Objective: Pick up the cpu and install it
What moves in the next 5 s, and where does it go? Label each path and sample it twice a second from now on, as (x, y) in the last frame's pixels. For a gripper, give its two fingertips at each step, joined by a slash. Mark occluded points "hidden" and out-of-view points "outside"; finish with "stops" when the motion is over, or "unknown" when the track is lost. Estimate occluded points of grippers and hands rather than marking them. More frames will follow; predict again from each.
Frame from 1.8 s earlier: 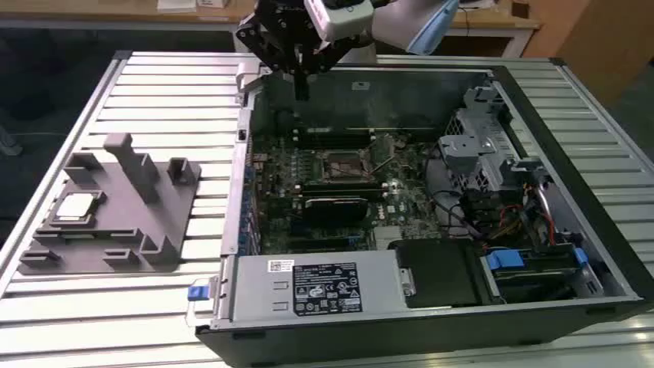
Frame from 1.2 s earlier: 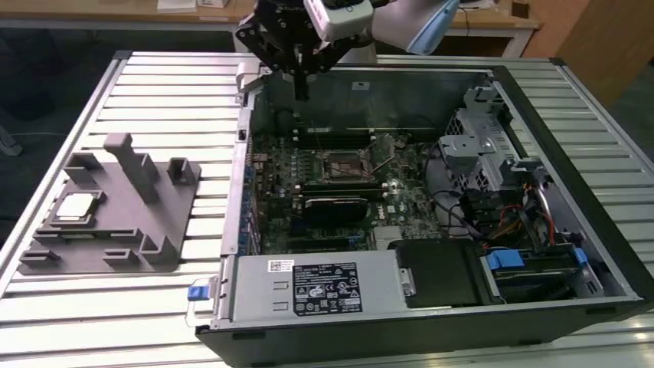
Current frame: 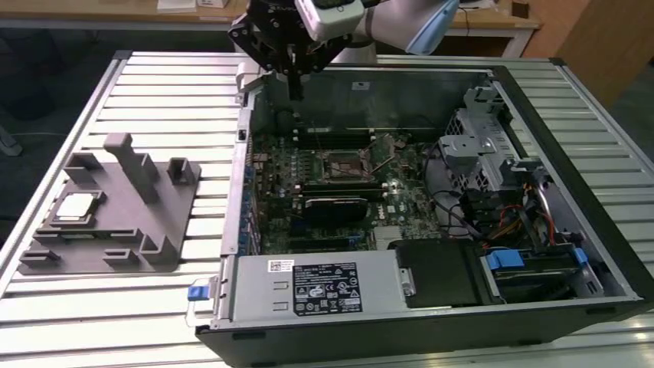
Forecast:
gripper: (297, 112)/(297, 112) (294, 113)/(293, 113) (291, 113)/(290, 113) (288, 113)/(287, 113) (285, 113)/(284, 113) (282, 113)/(281, 113) (278, 113)/(277, 113) (273, 113)/(273, 113) (269, 113)/(269, 113) (266, 114)/(265, 114) (263, 114)/(263, 114)

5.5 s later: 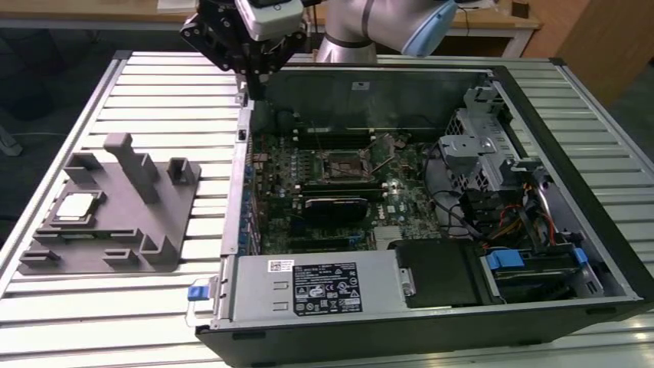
gripper: (260, 114)/(259, 114) (256, 114)/(256, 114) (252, 114)/(252, 114) (248, 114)/(247, 114) (243, 115)/(242, 115) (237, 115)/(236, 115) (231, 115)/(231, 115) (225, 115)/(225, 115) (219, 115)/(218, 115) (212, 116)/(212, 116) (206, 116)/(206, 116)

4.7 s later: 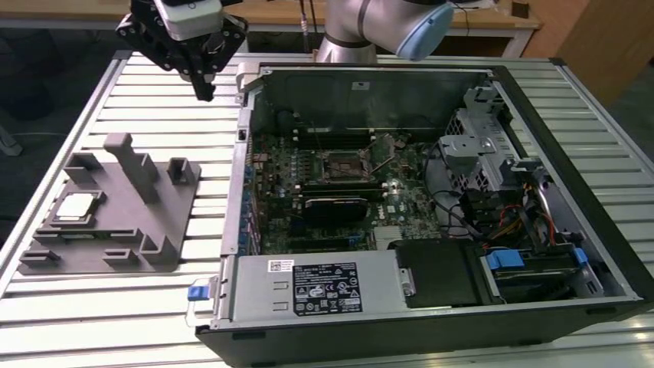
gripper: (210, 116)/(209, 116) (204, 116)/(203, 116) (198, 116)/(197, 116) (191, 116)/(191, 116) (185, 117)/(184, 117) (178, 117)/(178, 117) (171, 117)/(171, 117) (165, 117)/(164, 117) (158, 118)/(157, 118) (152, 118)/(151, 118) (147, 118)/(146, 118)

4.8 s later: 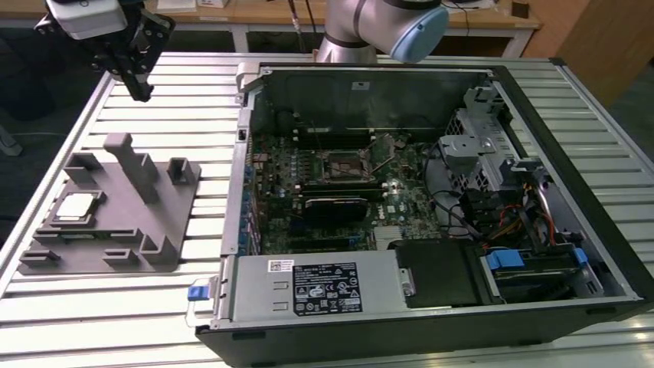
gripper: (149, 118)/(148, 118) (144, 118)/(143, 118) (138, 119)/(138, 119) (132, 119)/(131, 119) (125, 119)/(125, 119) (120, 120)/(120, 120) (114, 120)/(114, 120) (106, 121)/(105, 121) (101, 121)/(100, 121) (96, 121)/(96, 121) (92, 122)/(91, 122)

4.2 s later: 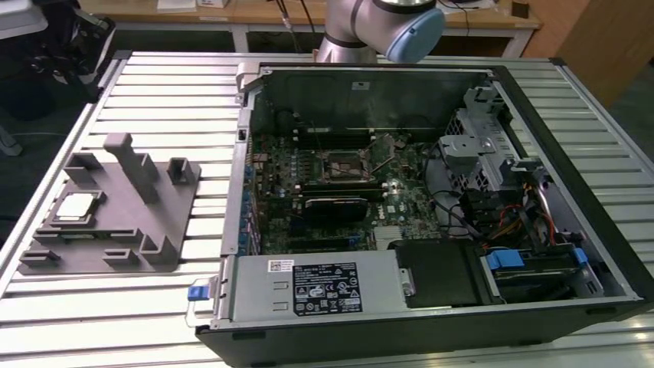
gripper: (99, 121)/(98, 121) (94, 121)/(94, 121) (90, 122)/(89, 122) (85, 122)/(85, 122) (81, 123)/(81, 123) (78, 125)/(78, 125) (76, 126)/(75, 126) (75, 128)/(74, 128) (74, 129)/(73, 129) stops

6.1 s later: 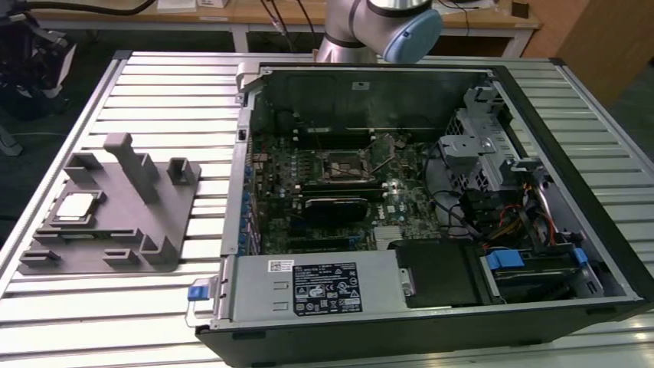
gripper: (67, 134)/(66, 134) (65, 135)/(64, 135) (63, 138)/(63, 138) (63, 141)/(62, 141) (63, 144)/(63, 144) (64, 149)/(63, 149) (64, 154)/(64, 154) (65, 161)/(65, 161) (68, 166)/(68, 166) (72, 171)/(71, 171) (75, 176)/(74, 176)

